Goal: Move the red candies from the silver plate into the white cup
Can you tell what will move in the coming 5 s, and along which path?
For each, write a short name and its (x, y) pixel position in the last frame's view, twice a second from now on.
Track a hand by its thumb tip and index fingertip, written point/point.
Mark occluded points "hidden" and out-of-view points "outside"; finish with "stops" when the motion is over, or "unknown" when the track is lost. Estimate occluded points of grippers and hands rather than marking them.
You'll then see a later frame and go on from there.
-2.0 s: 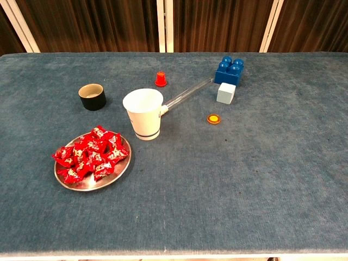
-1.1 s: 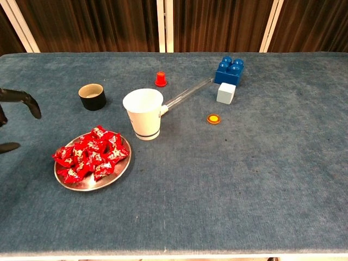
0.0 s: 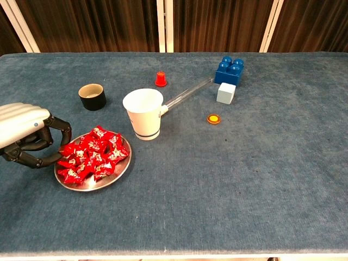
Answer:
red candy: (67, 150) (79, 101) (123, 75) hidden hidden hidden hidden hidden hidden hidden hidden
red candy: (116, 155) (116, 155) (116, 155) (116, 155) (116, 155) (117, 155) (118, 155) (118, 150) (107, 137) (99, 104) (120, 76)
red candy: (101, 133) (101, 133) (101, 133) (101, 133) (101, 133) (99, 134) (99, 134) (101, 135) (96, 135) (89, 136) (87, 135)
red candy: (115, 142) (115, 142) (115, 142) (115, 142) (115, 142) (116, 142) (120, 142) (121, 138) (112, 136) (104, 139) (104, 138)
red candy: (96, 159) (96, 159) (96, 159) (96, 159) (96, 159) (97, 159) (96, 158) (94, 158) (89, 157) (90, 158) (96, 163)
red candy: (81, 154) (81, 154) (81, 154) (81, 154) (81, 154) (80, 156) (80, 156) (78, 157) (73, 156) stops
robot hand: (61, 155)/(64, 145) (75, 107)/(77, 96) (117, 81)/(119, 71) (126, 96)/(139, 73) (79, 117)/(90, 92) (102, 150)/(103, 132) (110, 160)/(109, 144) (114, 157)/(110, 145) (103, 144)/(97, 136) (94, 111)/(88, 104) (116, 82)/(109, 74)

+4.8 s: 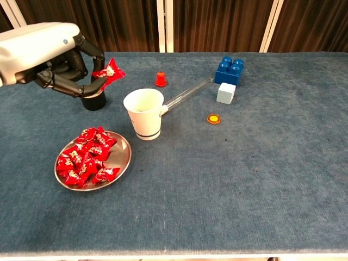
red candy: (109, 73) (137, 80) hidden hidden hidden hidden hidden hidden hidden hidden hidden
red candy: (87, 135) (87, 135) (87, 135) (87, 135) (88, 135) (87, 134) (81, 126) (117, 71) (141, 100) (138, 109) (138, 109)
robot hand: (104, 80)/(98, 71) (133, 86)/(126, 79) (125, 90)/(125, 72) (82, 132)/(84, 115) (90, 138)/(89, 126) (90, 138)/(84, 129) (88, 125)/(77, 121) (122, 68)/(112, 64) (145, 96)/(135, 90) (105, 82)/(109, 55) (102, 121)/(106, 101)

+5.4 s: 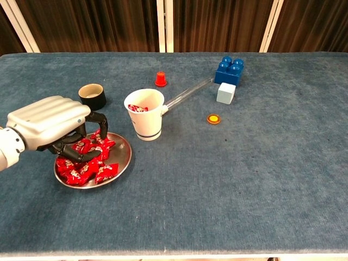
red candy: (102, 140) (93, 149) (87, 150) (86, 137) (115, 98) (138, 90) (146, 110) stops
red candy: (80, 145) (75, 150) (72, 149) (65, 142) (61, 138) (61, 138) (61, 138) (61, 138) (63, 137) (62, 136) (62, 121)
red candy: (98, 151) (88, 155) (81, 154) (79, 149) stops
red candy: (88, 170) (91, 176) (94, 178) stops
robot hand: (99, 152)/(103, 138) (98, 159)/(99, 145) (98, 156)/(95, 147) (101, 136)/(95, 132) (127, 92)/(121, 91) (125, 70)/(123, 60) (95, 70)/(100, 44) (58, 126)/(66, 107) (57, 140)/(65, 123) (60, 142)/(63, 128) (61, 127)/(61, 114)

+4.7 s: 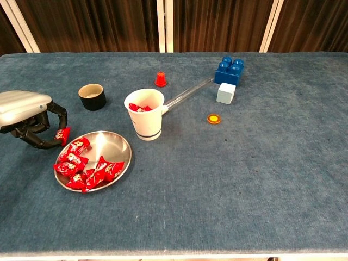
red candy: (62, 136) (62, 111) (117, 87) (148, 103) (153, 108) stops
red candy: (78, 146) (78, 146) (78, 146) (78, 146) (78, 146) (78, 146) (77, 147) (75, 148) (75, 147) (83, 136) (109, 82)
red candy: (113, 170) (113, 170) (113, 170) (113, 170) (113, 170) (113, 170) (114, 169) (116, 164) (119, 154) stops
red candy: (95, 178) (95, 178) (95, 178) (95, 178) (95, 178) (95, 178) (96, 178) (102, 175) (108, 166) stops
red candy: (98, 166) (98, 166) (98, 166) (98, 166) (98, 166) (98, 166) (99, 164) (100, 162) (102, 157) stops
red candy: (77, 182) (77, 182) (77, 182) (77, 182) (77, 182) (77, 182) (79, 182) (88, 180) (95, 173) stops
red candy: (66, 169) (66, 169) (66, 169) (66, 169) (66, 169) (65, 169) (65, 173) (71, 175) (82, 170) stops
red candy: (75, 160) (75, 160) (75, 160) (75, 160) (75, 160) (75, 162) (73, 164) (72, 167) (73, 165) (78, 164) (78, 164)
robot hand: (61, 141)/(61, 129) (61, 117)/(61, 104) (116, 92)/(116, 79) (120, 91)/(127, 64) (80, 124)/(89, 99) (78, 153)/(87, 131) (79, 155)/(85, 137) (76, 159)/(80, 138) (74, 157)/(77, 140) (87, 143)/(85, 129) (112, 89)/(109, 75)

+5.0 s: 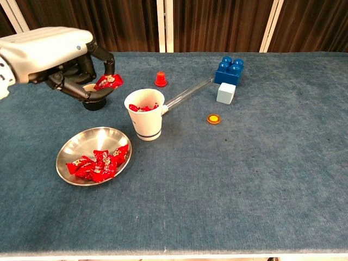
red candy: (109, 82) (147, 101) (146, 104) stops
red candy: (120, 154) (120, 154) (120, 154) (120, 154) (120, 154) (120, 153) (121, 151) (115, 143) (116, 82) (143, 82) (143, 103)
red candy: (109, 166) (109, 166) (109, 166) (109, 167) (108, 168) (101, 169) (101, 170) (103, 167) stops
red candy: (101, 158) (101, 158) (101, 158) (101, 158) (100, 157) (95, 155) (95, 157) (91, 156) stops
red candy: (97, 174) (97, 174) (97, 174) (97, 174) (95, 174) (87, 175) stops
red candy: (84, 170) (84, 170) (84, 170) (84, 170) (83, 169) (78, 166) stops
red candy: (78, 164) (78, 164) (78, 164) (78, 164) (76, 163) (71, 160) stops
robot hand: (112, 89)/(109, 75) (145, 96)/(144, 85) (101, 94)/(112, 64) (96, 149)/(108, 119) (119, 159)/(128, 133) (116, 162)/(122, 138) (121, 161)/(125, 141) (122, 150)/(117, 136) (124, 85)/(117, 70) (153, 85)/(146, 72) (140, 94)/(143, 73)

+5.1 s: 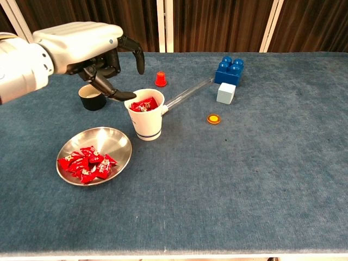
red candy: (105, 166) (105, 166) (105, 166) (102, 164) (100, 155) (102, 138) (126, 66) (144, 80) (146, 103) stops
red candy: (86, 175) (86, 175) (85, 175) (82, 173) (76, 173) stops
red candy: (78, 165) (78, 165) (78, 165) (77, 163) (75, 160) (72, 159) stops
red candy: (70, 160) (70, 160) (70, 160) (70, 157) (70, 153) (70, 151) stops
robot hand: (135, 96)/(141, 73) (105, 138)/(113, 115) (105, 167)/(114, 145) (103, 175)/(110, 153) (102, 166)/(107, 147) (106, 148)/(109, 134) (133, 79)/(132, 63) (147, 86)/(145, 70) (124, 102)/(123, 88) (93, 127)/(94, 108) (92, 157)/(96, 135)

